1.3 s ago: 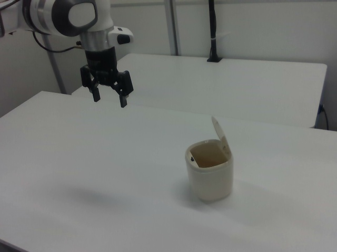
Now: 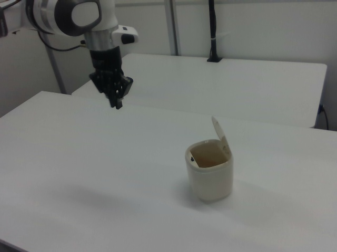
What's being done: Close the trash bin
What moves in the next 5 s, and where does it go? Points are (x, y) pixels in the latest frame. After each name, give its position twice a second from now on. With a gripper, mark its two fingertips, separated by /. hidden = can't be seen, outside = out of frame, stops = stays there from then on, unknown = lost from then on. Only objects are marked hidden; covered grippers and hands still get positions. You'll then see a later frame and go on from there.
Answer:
cream trash bin lid: (221, 137) (221, 137) (221, 137) (221, 137) (220, 138) (216, 144) (211, 150) (209, 152) stops
gripper: (121, 107)/(116, 106) (147, 105)/(147, 105) (188, 111)/(188, 110) (213, 104)/(213, 104) (224, 117)/(224, 117) (218, 126)/(218, 126) (208, 141)/(208, 140) (203, 152)/(203, 152) stops

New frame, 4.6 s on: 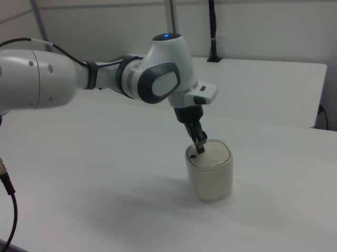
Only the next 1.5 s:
gripper: (202, 152)/(202, 151) (202, 152)/(202, 152) (187, 140)/(184, 137) (142, 117)/(120, 112)

